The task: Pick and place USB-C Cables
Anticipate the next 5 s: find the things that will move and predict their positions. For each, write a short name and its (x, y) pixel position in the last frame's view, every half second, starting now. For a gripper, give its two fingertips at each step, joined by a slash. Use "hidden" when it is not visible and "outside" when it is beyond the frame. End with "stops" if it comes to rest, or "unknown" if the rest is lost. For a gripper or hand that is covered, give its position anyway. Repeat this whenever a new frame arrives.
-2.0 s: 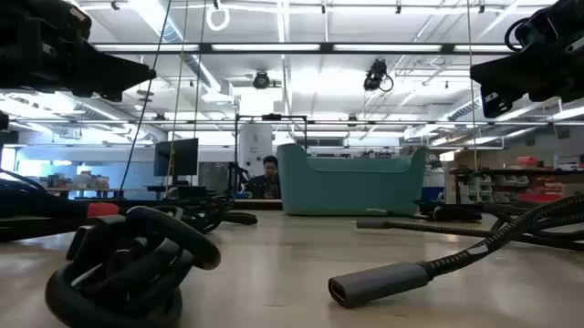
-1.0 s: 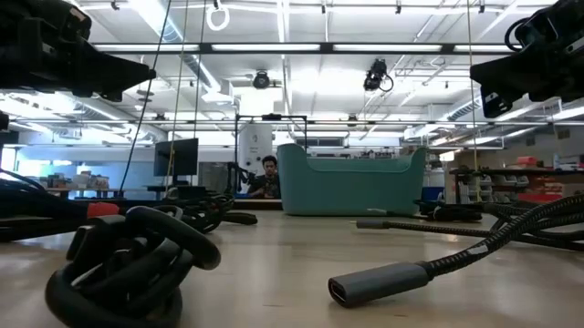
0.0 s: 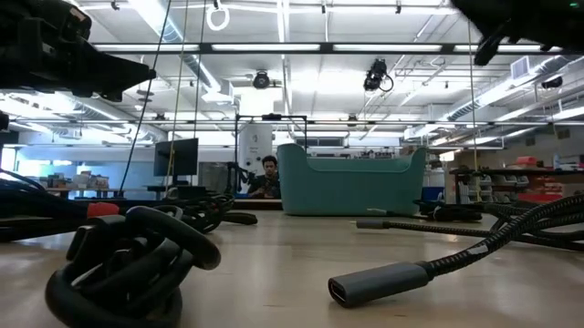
small black cable bundle: (443, 211) (443, 211) (444, 212) (449, 212) (339, 117) hidden hidden hidden hidden hidden hidden
robot's right gripper: (443, 7)/(442, 8) (448, 130)/(444, 135) (458, 212)/(452, 208) (463, 216)/(462, 216) (334, 113)/(335, 114) (374, 201)/(377, 202) (363, 139)/(370, 139) (462, 94)/(460, 107) outside outside (528, 105)/(528, 105)

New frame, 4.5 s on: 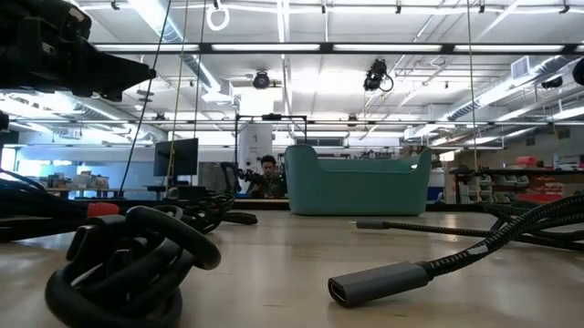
small black cable with red tie: (206, 204) (206, 204) (206, 204) (206, 204) (206, 204) (206, 204) (206, 204) (206, 204) (209, 202) (214, 129) (331, 105)
robot's left gripper: (154, 75)/(149, 71) (154, 72)/(149, 69) (154, 73)/(149, 67) (153, 72)/(149, 67) (156, 76)/(152, 70) (159, 82)/(158, 79) (180, 120)/(181, 119) (197, 185)/(214, 183) (197, 217)/(206, 219) (218, 127)/(220, 125) (338, 105)/(341, 103)
robot's right gripper: outside (528, 105)/(528, 105) (352, 124)/(353, 124) (322, 185)/(323, 185) (312, 161)/(321, 166) (316, 83)/(323, 88) (368, 88)/(375, 95) (396, 125)/(404, 131) (427, 107)/(429, 116) (457, 67)/(457, 84) (455, 61)/(456, 76)

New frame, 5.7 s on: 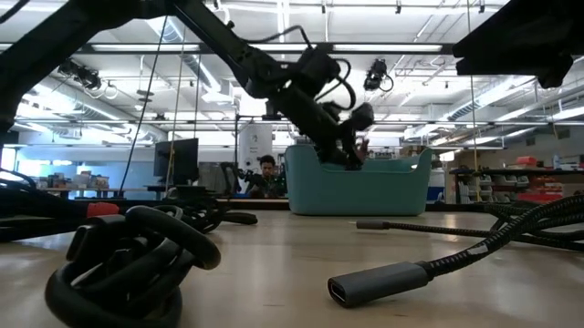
braided USB-C cable with grey connectors: (511, 239) (511, 239) (511, 239) (511, 239) (517, 241) (521, 234) (490, 176) (408, 90) (379, 124) (384, 164) (379, 166)
robot's left gripper: (356, 166)/(362, 162) (356, 163)/(373, 150) (310, 100)/(321, 98) (221, 170)/(229, 171) (201, 197)/(209, 200) (214, 191)/(221, 193) stops
robot's right gripper: (452, 56)/(454, 72) (451, 54)/(454, 70) (455, 61)/(456, 79) (510, 60)/(501, 100) outside outside (566, 171)/(571, 175) (409, 96)/(413, 98) (378, 152)/(381, 153) (384, 191)/(392, 192) (371, 139)/(388, 145)

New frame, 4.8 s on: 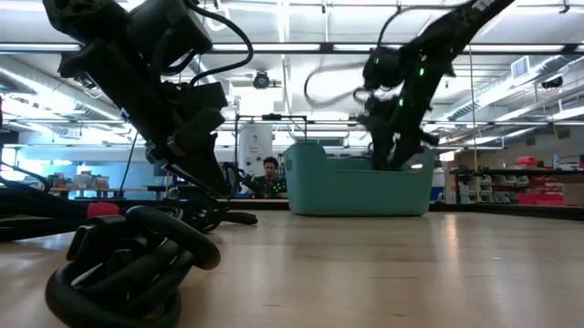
coiled black cable with thick plug: (205, 217) (205, 217) (205, 217) (205, 217) (223, 193) (267, 135) (303, 94) (310, 128) (315, 160) hidden hidden
robot's left gripper: (218, 191)/(225, 192) (210, 185)/(216, 185) (213, 98)/(203, 91) (200, 191)/(195, 198) (196, 221)/(188, 228) (194, 221)/(194, 221) (326, 69)/(327, 69) (320, 139)/(321, 138) (312, 161)/(314, 160) (323, 143)/(335, 137) (209, 97)/(216, 99)
robot's right gripper: (374, 168)/(389, 171) (373, 111)/(386, 118) (415, 111)/(413, 132) (448, 123)/(440, 143) (465, 120)/(456, 141) (476, 118)/(464, 141) (467, 104)/(465, 123) (463, 101)/(464, 119) (462, 100)/(464, 118) (462, 100)/(464, 118) (452, 117)/(456, 130)

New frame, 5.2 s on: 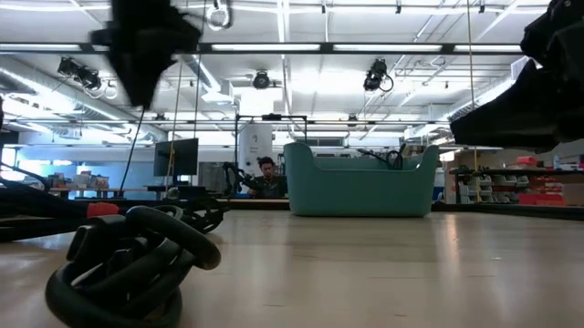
teal plastic bin: (360, 183) (360, 183) (360, 183) (360, 183) (360, 183) (360, 183) (360, 183) (357, 183) (341, 182) stops
loosely looped black cable: (15, 186) (15, 184) (13, 181) (11, 176) (47, 148) (235, 20) (319, 64) (313, 127) (317, 126) hidden hidden
large black cable bundle with red strap: (96, 213) (96, 213) (100, 212) (105, 211) stops
robot's left gripper: (132, 107)/(143, 111) outside outside outside outside (224, 43)/(226, 31) (323, 81)/(327, 77) (302, 151)/(308, 147) (299, 146)/(306, 143) (297, 141)/(312, 133) (291, 111)/(298, 108)
robot's right gripper: (449, 130)/(452, 140) (453, 136)/(453, 143) (455, 135)/(456, 142) (455, 134)/(456, 142) (455, 135)/(456, 142) (472, 130)/(468, 138) (472, 120)/(472, 128) (470, 117)/(470, 128) (465, 118)/(466, 128) (466, 120)/(466, 130) (440, 79)/(438, 96)

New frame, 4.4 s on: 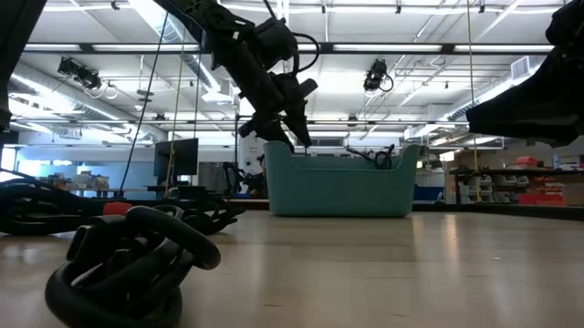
thin black cable: hidden hidden hidden hidden hidden hidden hidden (349, 165) (355, 170) (354, 169) (356, 178)
robot's left gripper: (294, 149)/(309, 142) (292, 108)/(301, 104) (248, 116)/(254, 117) (230, 133)/(234, 136) (232, 131)/(237, 133) (231, 131)/(235, 134) (232, 130)/(235, 133) (232, 130)/(236, 132) (232, 130)/(235, 133) (229, 132)/(233, 135) (228, 130)/(232, 130)
robot's right gripper: (465, 118)/(466, 129) (448, 84)/(447, 101) (558, 146)/(569, 152) outside outside outside (349, 108)/(350, 110) (340, 166)/(342, 167) (340, 180)/(347, 183) (339, 132)/(352, 137) (342, 126)/(352, 130)

